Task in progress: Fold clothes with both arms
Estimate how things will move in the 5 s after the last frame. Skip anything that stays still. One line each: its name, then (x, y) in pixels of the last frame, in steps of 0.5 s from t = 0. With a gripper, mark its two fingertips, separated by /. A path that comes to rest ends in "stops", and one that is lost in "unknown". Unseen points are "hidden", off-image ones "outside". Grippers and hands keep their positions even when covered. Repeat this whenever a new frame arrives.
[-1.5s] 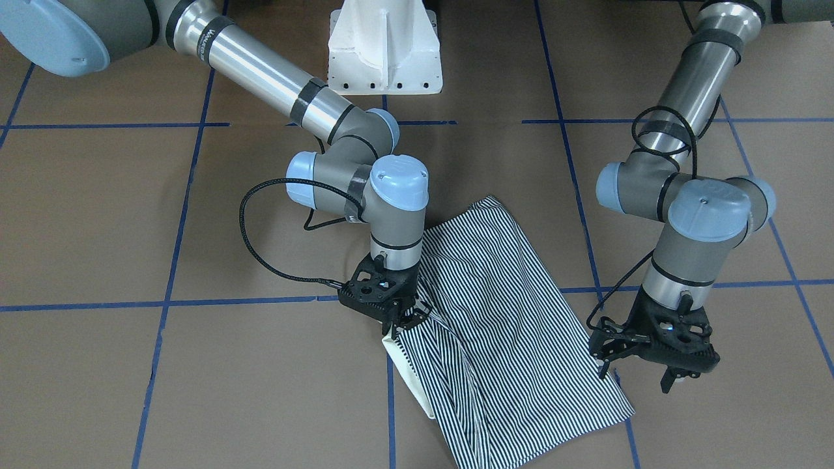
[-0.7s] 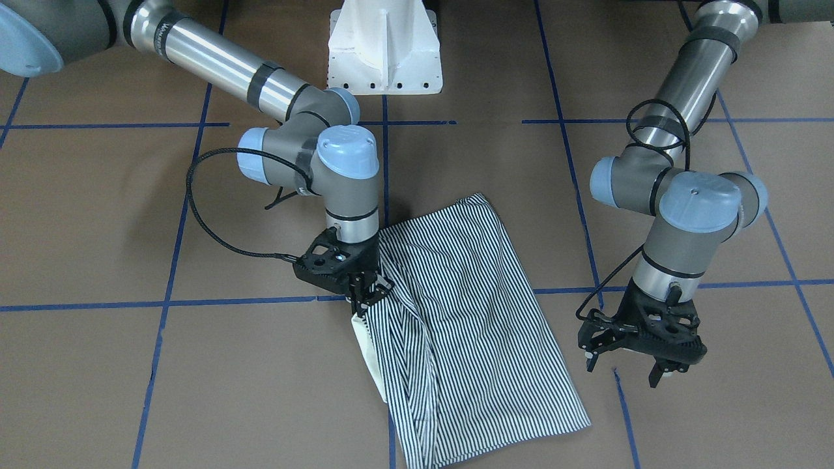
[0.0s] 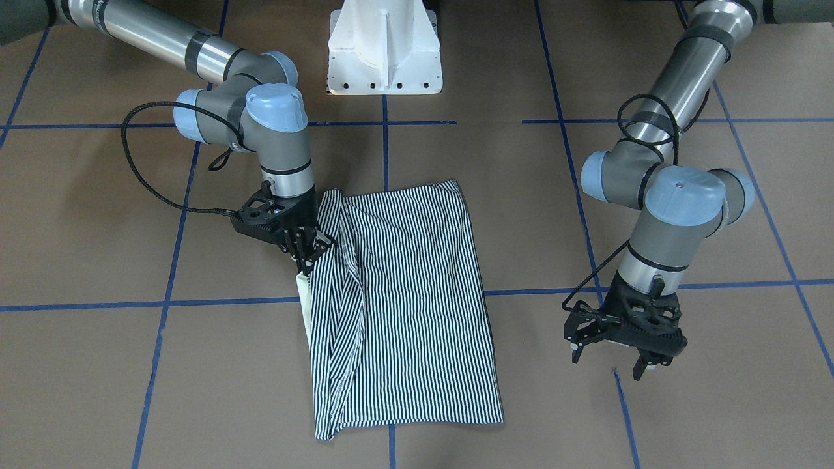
robot's left gripper: (631, 376)/(574, 360) (629, 375)/(573, 359) (627, 371)/(572, 354) (626, 371)/(571, 354) (626, 371)/(571, 354) (626, 371)/(571, 354) (622, 369)/(567, 353) (613, 365)/(560, 349) (594, 349)/(542, 333) (532, 283)/(486, 271) (475, 199)/(439, 192)
robot's right gripper: (305, 271)/(295, 268) (320, 244)/(279, 235) (363, 240)/(317, 233) (351, 238)/(321, 236) (353, 231)/(329, 229) (337, 230)/(337, 230) (312, 219)/(312, 219) (294, 218)/(293, 218) (310, 230)/(268, 233) (306, 210)/(261, 214) (294, 199)/(261, 198)

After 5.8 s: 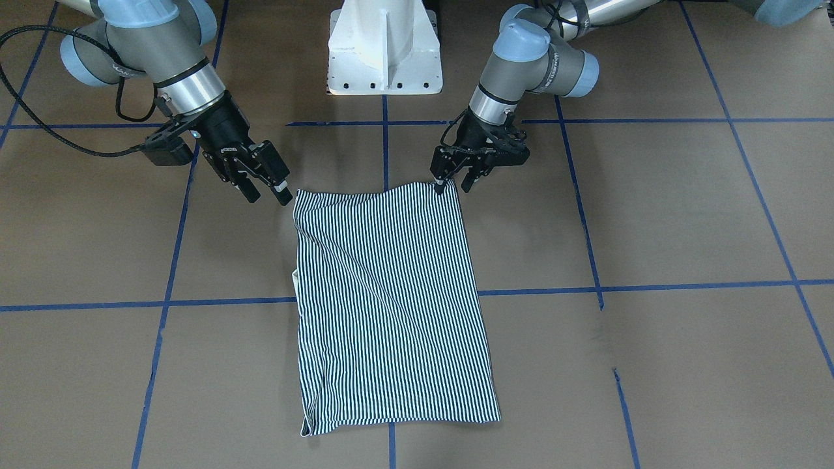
robot's left gripper: (462, 191)/(436, 192) (462, 193)/(438, 195) (457, 192)/(434, 194) (455, 192)/(432, 194) (454, 190)/(432, 192) (445, 190)/(437, 191) (440, 189)/(440, 189) stops
robot's right gripper: (288, 203)/(258, 201) (288, 203)/(258, 201) (287, 204)/(257, 202) (287, 204)/(257, 202) (287, 204)/(257, 202) (288, 204)/(257, 202) (288, 205)/(257, 202) (300, 209)/(273, 199) (313, 204)/(289, 191) (331, 217)/(307, 202) (336, 216)/(312, 200)

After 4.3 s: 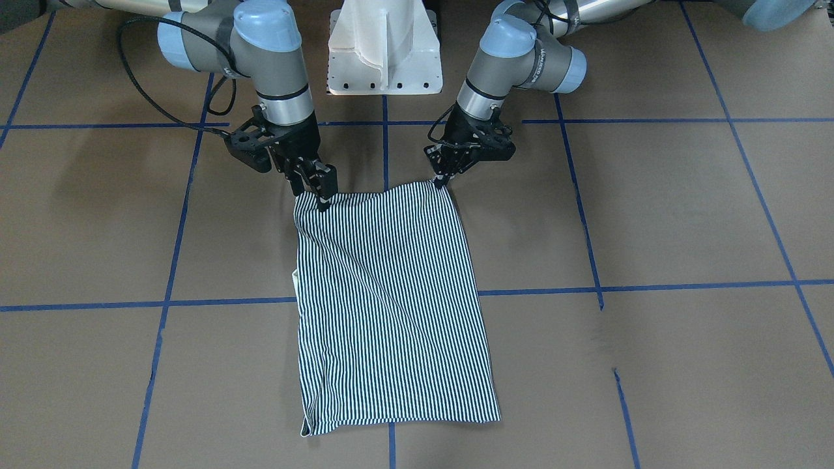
striped garment: (391, 309) (391, 309) (391, 309) (391, 309) (391, 308) (392, 308) (392, 303) (392, 253) (391, 203) (392, 185) (393, 209)
robot's left gripper: (438, 188)/(437, 188) (438, 188)/(437, 188) (438, 188)/(438, 188) (439, 188)/(438, 188) (439, 188)/(438, 188) (439, 188)/(438, 188) (436, 183)/(435, 183) (435, 147)/(434, 147) (451, 74)/(450, 74) (448, 97)/(447, 97) (460, 177)/(459, 177)
robot's right gripper: (325, 210)/(301, 195) (335, 218)/(311, 202) (340, 217)/(315, 201) (340, 223)/(316, 207) (334, 223)/(318, 212) (328, 219)/(326, 218) (332, 212)/(330, 211) (333, 181)/(332, 180) (329, 107)/(327, 106) (334, 119)/(332, 118) (343, 176)/(341, 175)

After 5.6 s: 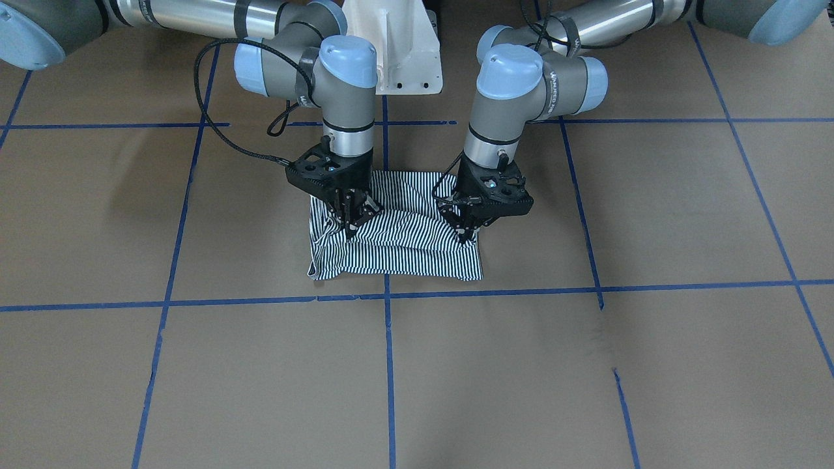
robot's left gripper: (464, 240)/(463, 240) (472, 247)/(465, 247) (517, 248)/(480, 240) (526, 244)/(478, 232) (525, 243)/(477, 231) (524, 242)/(477, 230) (511, 238)/(465, 228) (492, 245)/(447, 239) (509, 283)/(463, 280) (548, 313)/(498, 308) (621, 248)/(561, 234)
robot's right gripper: (350, 235)/(348, 234) (353, 250)/(341, 245) (376, 240)/(332, 226) (390, 210)/(346, 200) (379, 224)/(335, 216) (362, 283)/(314, 272) (314, 336)/(261, 321) (306, 330)/(251, 317) (302, 329)/(247, 316) (297, 320)/(243, 310) (189, 284)/(126, 286)

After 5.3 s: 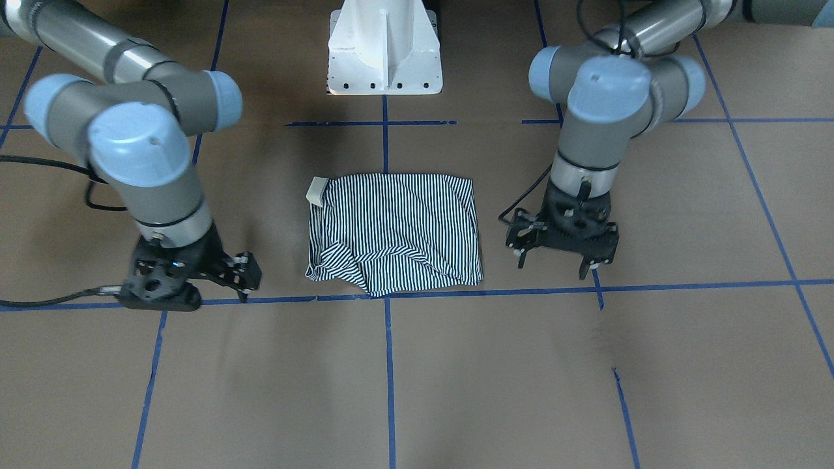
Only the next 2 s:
robot's left gripper: (752, 210)/(681, 193) outside/(826, 162) outside outside outside
robot's right gripper: (40, 251)/outside outside outside outside outside

